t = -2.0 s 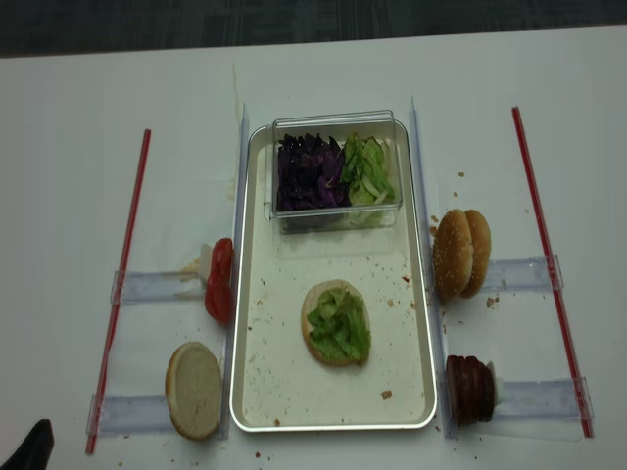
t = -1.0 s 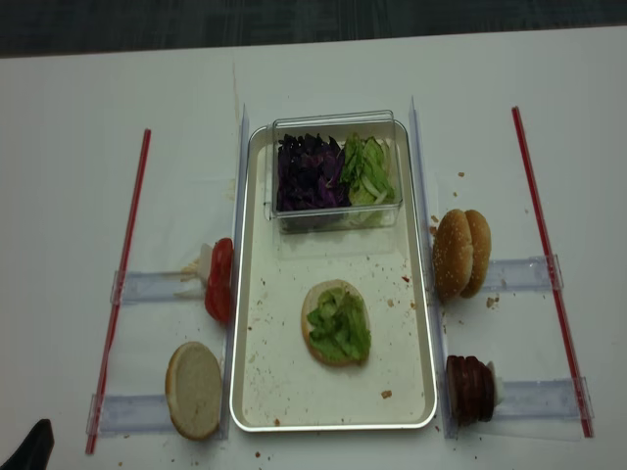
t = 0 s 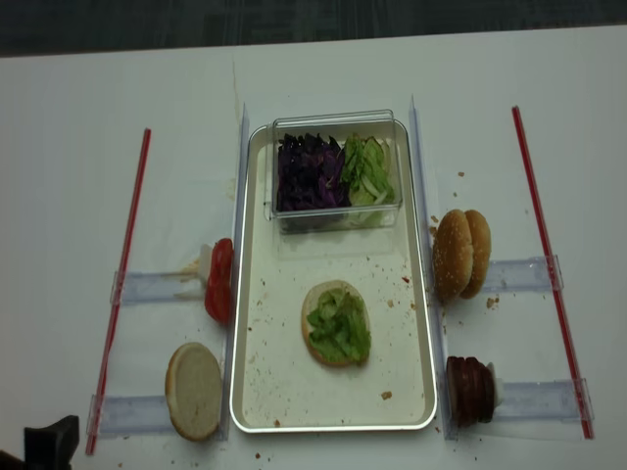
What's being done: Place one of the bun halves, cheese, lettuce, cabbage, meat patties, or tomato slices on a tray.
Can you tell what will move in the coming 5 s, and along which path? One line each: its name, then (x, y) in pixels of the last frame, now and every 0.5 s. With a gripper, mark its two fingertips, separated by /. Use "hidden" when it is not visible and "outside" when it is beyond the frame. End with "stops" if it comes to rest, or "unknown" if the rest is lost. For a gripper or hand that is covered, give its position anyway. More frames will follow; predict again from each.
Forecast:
black robot gripper: outside outside outside (26, 466)/(112, 437) (45, 382)/(122, 369) (68, 292)/(137, 292) (80, 267)/(147, 269) (116, 266)/(179, 273) (176, 272)/(233, 288) (197, 278)/(243, 293) (206, 278)/(239, 289)

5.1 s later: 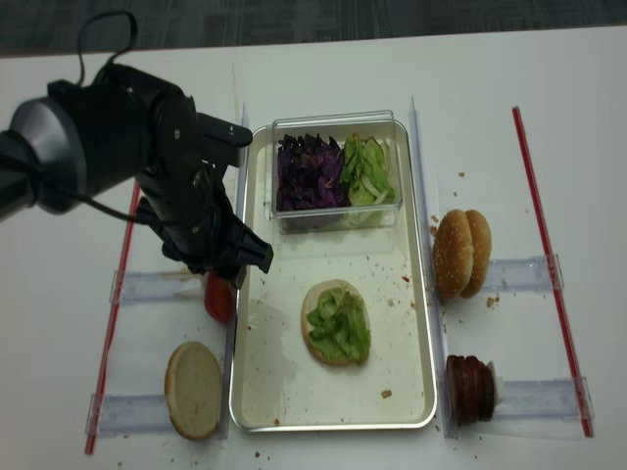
red tomato slice: (223, 280) (223, 280) (223, 280) (223, 280) (223, 280) (224, 277) (229, 268) (255, 264) (318, 269) (343, 288) (340, 306)
black robot gripper: (208, 278)/(238, 288) (214, 288)/(238, 297) (215, 289)/(238, 298) (215, 289)/(238, 298) (220, 290)/(233, 296) (222, 284)/(228, 287) (223, 267)/(230, 270) (249, 266)/(256, 270) (311, 271)/(318, 278) (335, 290)/(342, 296) (333, 306)/(341, 312)

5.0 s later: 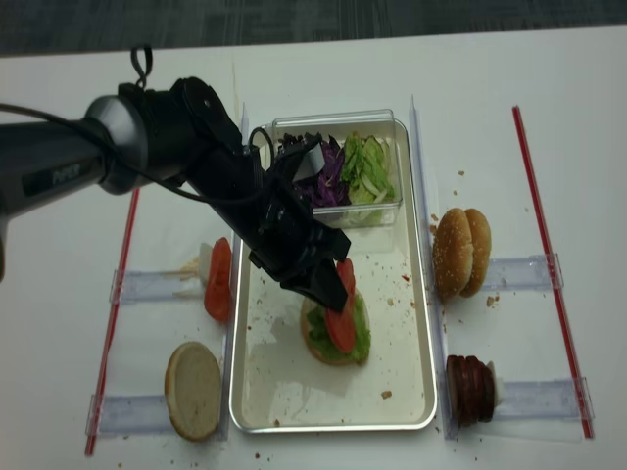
red tomato slice: (340, 305) (335, 316) (327, 321) stops
black robot gripper: (334, 305)/(342, 311) (326, 315)/(335, 321) (310, 320)/(338, 327) (300, 320)/(340, 327) (294, 308)/(342, 317) (293, 267)/(342, 281) (218, 253)/(266, 272) (188, 253)/(239, 273) (134, 266)/(191, 278) (80, 278)/(143, 283) (52, 285)/(118, 286)

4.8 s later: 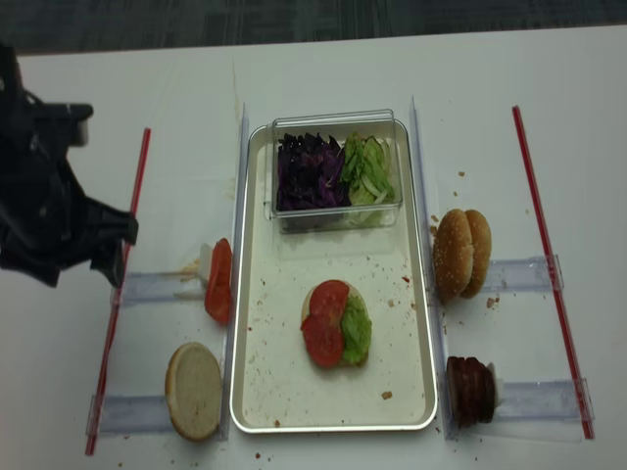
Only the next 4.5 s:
black robot gripper: (52, 285)/(118, 286) outside outside outside outside (39, 422)/(47, 422) stops

